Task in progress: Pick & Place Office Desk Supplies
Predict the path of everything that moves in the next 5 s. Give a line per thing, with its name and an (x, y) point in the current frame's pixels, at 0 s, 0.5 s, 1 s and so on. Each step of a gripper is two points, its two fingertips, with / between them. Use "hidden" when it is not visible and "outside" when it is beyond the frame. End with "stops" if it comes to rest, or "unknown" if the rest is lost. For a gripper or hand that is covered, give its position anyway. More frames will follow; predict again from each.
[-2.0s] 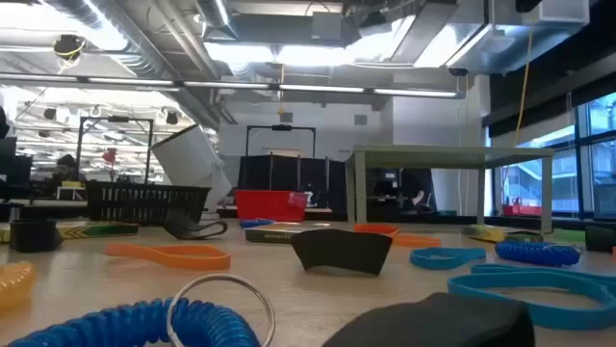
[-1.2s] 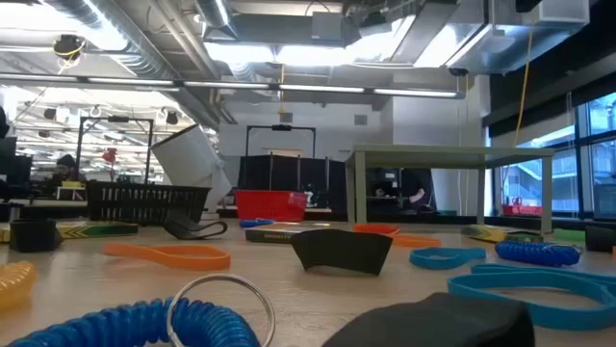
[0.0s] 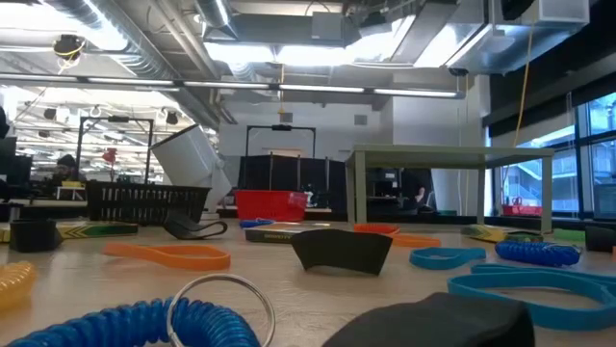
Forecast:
black wristband: (194, 227) (194, 227) (194, 227) (194, 227) (193, 227) (191, 227) (191, 216) (197, 165) (203, 114) (188, 118) (157, 159)
robot's left gripper: outside outside outside (232, 38)/(225, 26) (225, 136)/(213, 128) (198, 215)/(182, 218) (187, 239)/(174, 243) (188, 224)/(187, 224) (210, 121)/(210, 121) (193, 105)/(193, 105) (152, 167)/(152, 167)
robot's right gripper: outside (482, 43)/(479, 49) (510, 142)/(509, 146) (504, 154)/(504, 158) (493, 144)/(492, 148) (490, 145)/(490, 149) (490, 145)/(490, 149) (490, 144)/(489, 148) (466, 125)/(466, 129) (446, 93)/(446, 97) (431, 52)/(431, 57)

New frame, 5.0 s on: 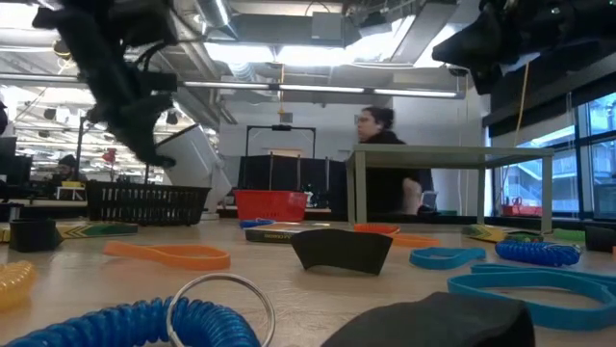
black wristband: (157, 159) (142, 191) hidden hidden hidden hidden hidden hidden hidden hidden hidden
dark blue rubber band: (257, 224) (257, 224) (257, 224) (257, 224) (257, 224) (257, 224) (257, 224) (257, 224) (259, 222) (277, 198) (319, 91)
robot's left gripper: (152, 167)/(152, 167) (149, 192)/(150, 192) (147, 193)/(149, 193) (146, 192)/(153, 192) (219, 140)/(223, 136) (261, 156)/(261, 158) (259, 206)/(255, 212) (261, 232)/(256, 237) (256, 239)/(254, 239) (290, 190)/(290, 190) (330, 68)/(330, 66)

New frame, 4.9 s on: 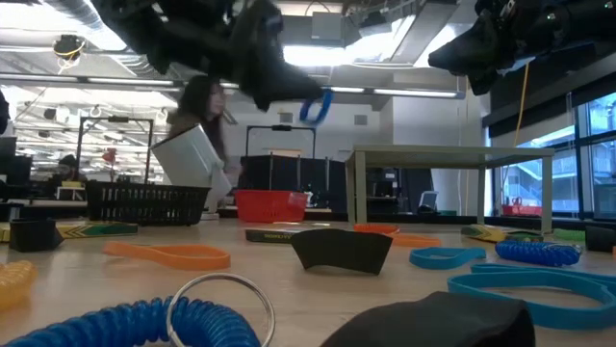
dark blue rubber band: (316, 107) (334, 29) (290, 102) (270, 138) hidden hidden hidden hidden hidden hidden hidden
robot's left gripper: (324, 90)/(324, 89) (337, 13)/(337, 11) (296, 94)/(298, 93) (278, 128)/(279, 128) (287, 147)/(288, 147) (292, 179)/(293, 179) (282, 188)/(289, 190) (310, 152)/(317, 152) (360, 155)/(361, 156) (373, 208)/(377, 213) (367, 227)/(369, 232)

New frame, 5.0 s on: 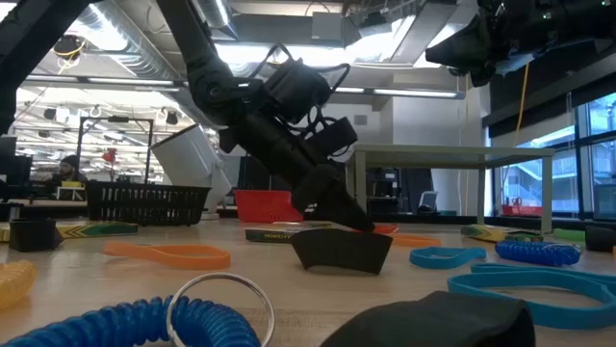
red rubber band: (376, 229) (374, 223) (379, 172) (383, 121) hidden hidden hidden hidden hidden hidden hidden
robot's left gripper: (367, 227)/(369, 232) (355, 243)/(355, 245) (361, 236)/(361, 237) (379, 148)/(379, 147) (372, 27)/(372, 25) (321, 91)/(322, 90) (279, 182)/(280, 182) (277, 193)/(280, 195) (272, 167)/(278, 165) (136, 174)/(118, 166) (62, 156)/(3, 147)

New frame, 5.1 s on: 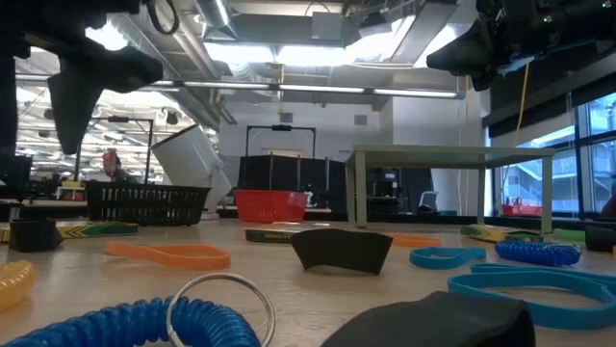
wide black band: (36, 235) (36, 235) (27, 236) (41, 130) (133, 29) (178, 10) (167, 62) (147, 121) (150, 148) hidden hidden
robot's left gripper: (72, 152)/(14, 145) (54, 227)/outside (32, 247)/(8, 251) (40, 139)/(38, 139) (145, 1)/(144, 0) outside (172, 68)/(172, 67) (148, 126)/(149, 126) (156, 155)/(157, 155) (155, 156)/(160, 156) (172, 151)/(178, 149)

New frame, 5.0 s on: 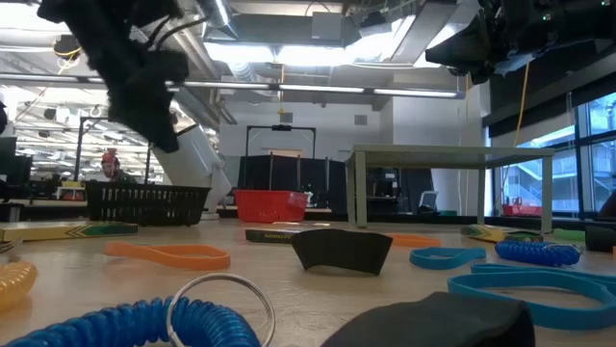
orange rubber band: (168, 255) (168, 255) (168, 255) (168, 255) (168, 255) (167, 256) (240, 56) hidden hidden (182, 149) (171, 135)
robot's left gripper: (172, 151)/(178, 149) (217, 139)/(213, 127) (195, 185)/(170, 175) (167, 210)/(122, 200) (155, 270)/(111, 279) (133, 259)/(133, 259) (259, 30)/(259, 30) outside (237, 51)/(237, 51) (202, 131)/(202, 131) (174, 118)/(174, 117)

